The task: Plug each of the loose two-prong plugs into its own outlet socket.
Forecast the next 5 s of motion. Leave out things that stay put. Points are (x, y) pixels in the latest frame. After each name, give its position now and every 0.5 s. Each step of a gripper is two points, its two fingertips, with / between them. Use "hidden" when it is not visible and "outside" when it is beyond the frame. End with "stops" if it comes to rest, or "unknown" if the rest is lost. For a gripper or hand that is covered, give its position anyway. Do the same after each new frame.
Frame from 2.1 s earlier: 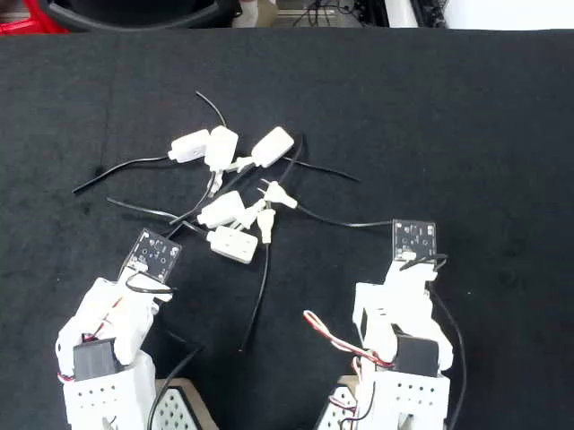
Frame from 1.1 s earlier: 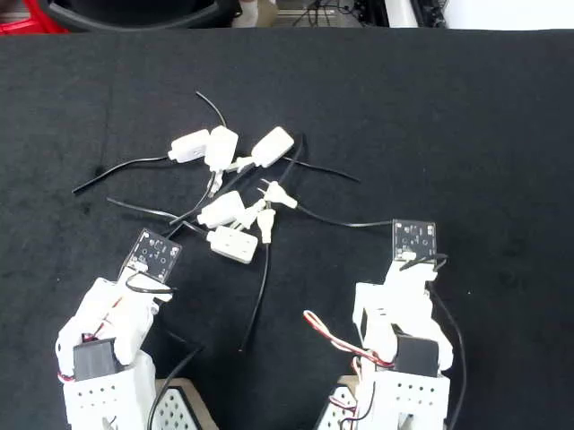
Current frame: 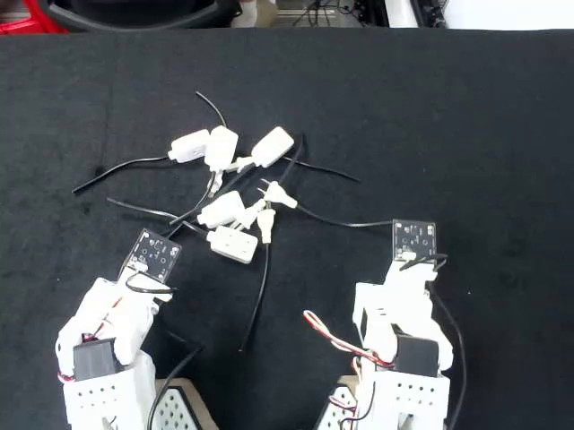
white outlet socket with black cord: (232, 244) (232, 244) (232, 244) (232, 244) (232, 244) (232, 244) (232, 244) (231, 244) (231, 244) (223, 251) (210, 261)
left gripper: (154, 288)/(147, 285) (154, 288)/(147, 285) (154, 288)/(147, 285) (154, 288)/(147, 285) (154, 288)/(147, 285) (163, 288)/(154, 283) (189, 269)/(178, 243) (204, 266)/(196, 236) (218, 264)/(214, 230) (210, 271)/(204, 241) (191, 283)/(180, 260)
right gripper: (395, 277)/(404, 277) (395, 277)/(404, 277) (395, 277)/(404, 277) (376, 268)/(389, 268) (328, 246)/(350, 245) (326, 202)/(343, 197) (369, 211)/(387, 208) (378, 211)/(395, 209) (387, 212)/(404, 211) stops

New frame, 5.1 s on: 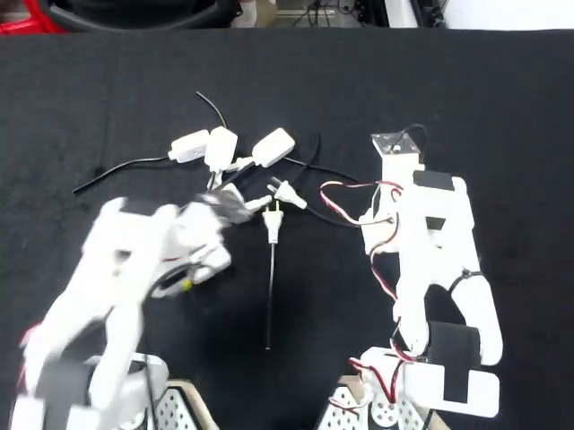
white two-prong plug with black cord: (254, 206) (253, 207) (248, 209) (240, 213) (235, 215) (235, 214) (236, 225) (238, 254) (239, 255) (240, 256) (243, 258)
left gripper: (187, 286)/(175, 264) (184, 287)/(152, 267) (169, 290)/(142, 274) (158, 289)/(142, 278) stops
right gripper: (385, 211)/(403, 211) (316, 213)/(335, 207) (272, 217)/(295, 209) (259, 221)/(283, 213) (256, 223)/(278, 215) (255, 223)/(276, 216) (258, 227)/(273, 217) (261, 237)/(271, 221) (253, 240)/(267, 223) (245, 244)/(263, 224) (237, 253)/(260, 235)

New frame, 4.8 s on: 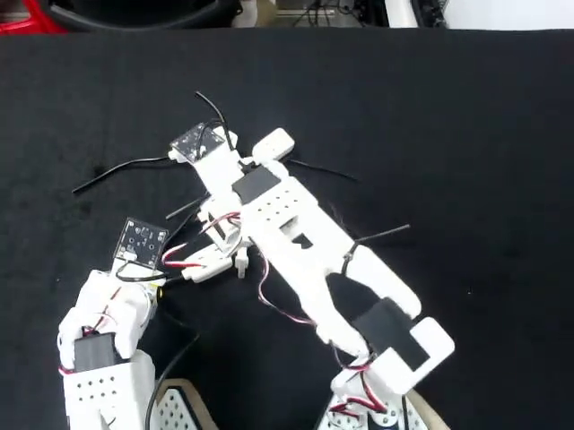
white two-prong plug with black cord: (241, 257) (244, 259) (247, 261) (250, 263) hidden (224, 185) (230, 202) (238, 221) (236, 226) (234, 227) (231, 232)
left gripper: (158, 286)/(144, 278) (158, 286)/(144, 278) (158, 286)/(144, 278) (158, 285)/(143, 276) (167, 273)/(145, 262) (206, 242)/(174, 231) (234, 254)/(194, 220) (229, 237)/(183, 209) (216, 234)/(167, 210) (184, 249)/(139, 231) (151, 264)/(110, 253)
right gripper: (240, 245)/(261, 225) (236, 259)/(258, 242) (238, 262)/(257, 248) (238, 251)/(253, 240) (221, 193)/(237, 185) (214, 183)/(230, 176) (223, 209)/(239, 198) (231, 224)/(252, 213) (230, 227)/(253, 218) (227, 230)/(250, 221) (224, 238)/(246, 227)

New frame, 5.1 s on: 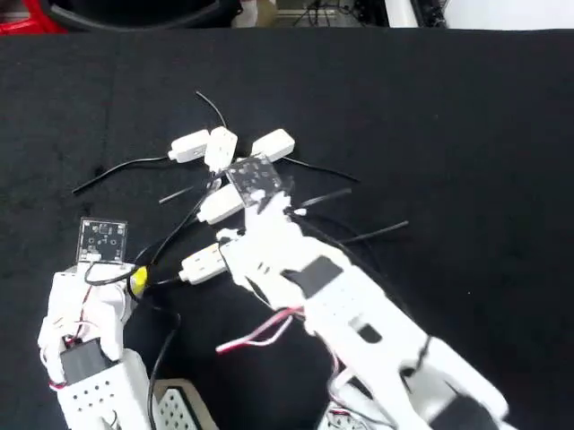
white outlet socket with black cord: (205, 264) (203, 265) (200, 267) (198, 269) (196, 271) (194, 274) hidden hidden hidden hidden (118, 219)
white two-prong plug with black cord: (231, 237) (231, 247) hidden hidden hidden (211, 257) hidden hidden hidden hidden hidden
left gripper: (144, 268)/(103, 258) (146, 276)/(103, 265) (146, 276)/(103, 265) (146, 276)/(103, 265) (146, 276)/(103, 265) (146, 276)/(103, 265) (174, 281)/(135, 264) (211, 286)/(178, 261) (199, 271)/(174, 254) (148, 243)/(127, 227) (137, 225)/(106, 206)
right gripper: (222, 243)/(245, 231) (223, 253)/(244, 242) (217, 256)/(238, 245) (218, 259)/(239, 248) (225, 260)/(246, 246) (232, 260)/(253, 244) (288, 242)/(309, 229) (358, 216)/(380, 210) (357, 216)/(380, 209) (353, 218)/(376, 211) (339, 219)/(362, 212)

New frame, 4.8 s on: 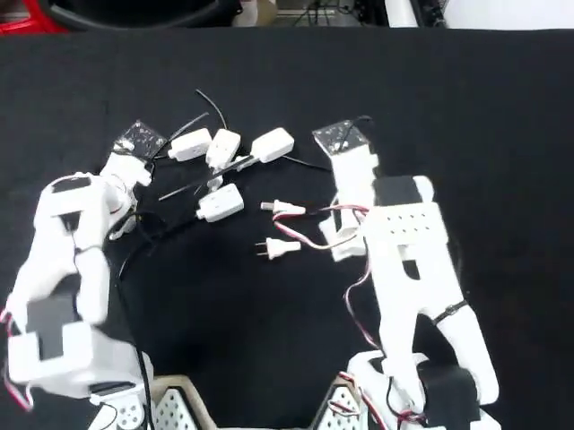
white outlet socket with black cord: (220, 203) (220, 203) (220, 203) (220, 203) (224, 201) hidden hidden (193, 288) (200, 299) stops
left gripper: (131, 229)/(109, 213) (146, 218)/(102, 196) (198, 229)/(157, 195) (230, 240)/(205, 194) (230, 229)/(215, 189) (211, 241)/(199, 211) (187, 305)/(179, 273) (194, 339)/(176, 274) (186, 345)/(182, 272) (175, 332)/(149, 263) (185, 306)/(141, 266)
right gripper: (340, 218)/(363, 211) (337, 220)/(361, 214) (347, 220)/(371, 215) (354, 221)/(378, 217) (353, 223)/(377, 218) (352, 223)/(377, 219) (352, 223)/(377, 219) (352, 223)/(377, 219) (352, 223)/(377, 219) (315, 220)/(343, 219) (288, 221)/(314, 226)

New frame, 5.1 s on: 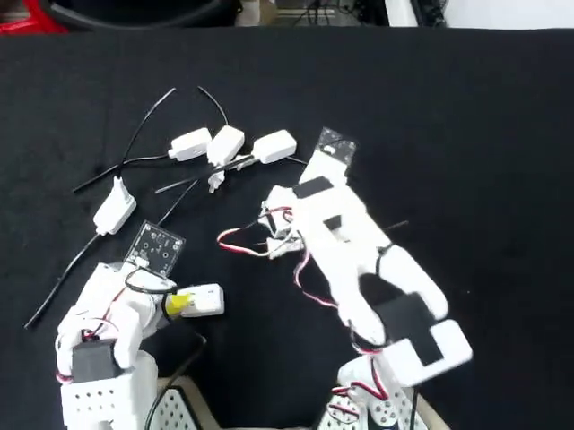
white two-prong plug with black cord: (279, 248) (280, 255) (280, 255) (280, 254) (280, 254) (280, 254) (280, 254) (280, 254) (281, 259) stops
right gripper: (283, 221)/(309, 228) (278, 232)/(302, 240) (285, 207)/(306, 219) (287, 195)/(306, 211) (285, 198)/(302, 212) (282, 200)/(298, 211) (279, 202)/(294, 211) (266, 223)/(277, 215) (261, 243)/(270, 227) (261, 241)/(271, 225) (260, 233)/(273, 218)

